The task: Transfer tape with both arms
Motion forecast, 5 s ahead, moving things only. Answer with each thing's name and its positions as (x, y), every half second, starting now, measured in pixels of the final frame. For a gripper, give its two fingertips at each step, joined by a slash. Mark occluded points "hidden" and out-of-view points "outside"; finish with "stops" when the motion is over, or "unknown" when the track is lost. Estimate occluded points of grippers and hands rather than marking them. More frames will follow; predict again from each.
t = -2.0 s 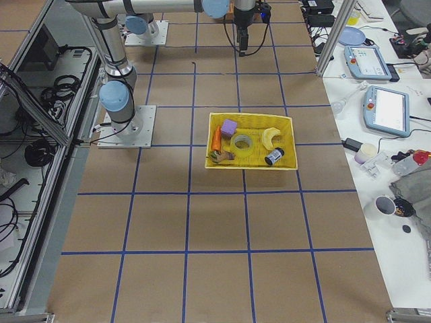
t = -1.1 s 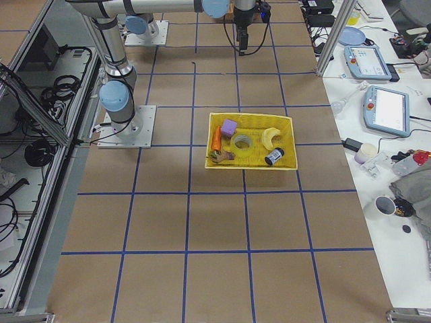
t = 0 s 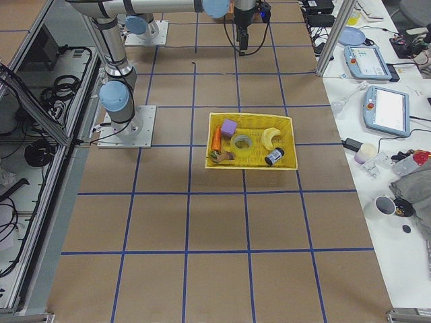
yellow tape roll: (242, 145) (242, 145) (242, 145) (242, 145) (242, 145) (242, 145) (243, 143) (248, 133) (253, 123) (256, 105) (259, 88)
robot's right gripper: (239, 42)/(241, 55) (240, 43)/(242, 56) (244, 48)/(246, 61) (248, 73)/(253, 88) (247, 115)/(255, 132) (241, 139)/(250, 154) (241, 147)/(246, 155) (246, 149)/(248, 152) (259, 128)/(261, 132) (262, 91)/(264, 94) (259, 71)/(260, 74)

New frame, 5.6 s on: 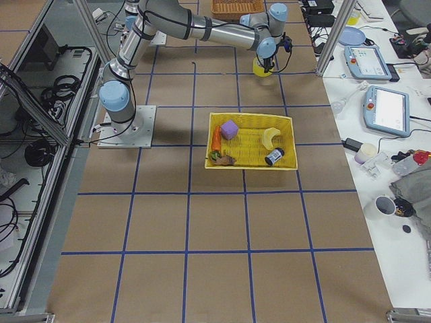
yellow tape roll: (263, 67) (262, 69) (261, 70) (260, 71) (260, 71) (260, 71) (260, 71) (260, 71) (260, 68) (259, 54) (258, 39)
robot's left gripper: outside outside outside/(235, 0) outside/(239, 1) (247, 4)/(249, 11) (255, 28)/(256, 35) (262, 44)/(264, 52) (263, 54)/(266, 61) (256, 60)/(258, 68) (257, 63)/(258, 64) (259, 41)/(260, 43)
robot's right gripper: (265, 69)/(266, 72) (263, 72)/(264, 74) (262, 70)/(263, 76) (262, 54)/(266, 66) (252, 48)/(254, 62) (235, 48)/(237, 62) (234, 46)/(236, 60) (236, 47)/(237, 61) stops

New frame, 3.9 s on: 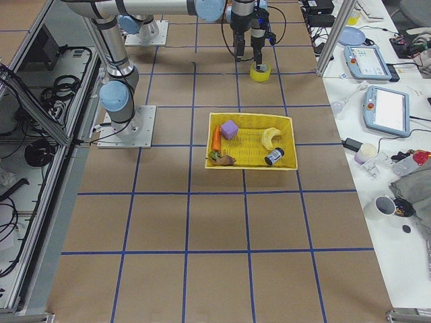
yellow tape roll: (260, 71) (259, 57) (258, 42) (258, 35) hidden hidden hidden hidden hidden hidden hidden
robot's left gripper: (256, 60)/(258, 68) (256, 63)/(257, 66) (259, 47)/(260, 49) (254, 18)/(255, 20) outside outside outside outside/(228, 2) outside outside outside/(237, 4)

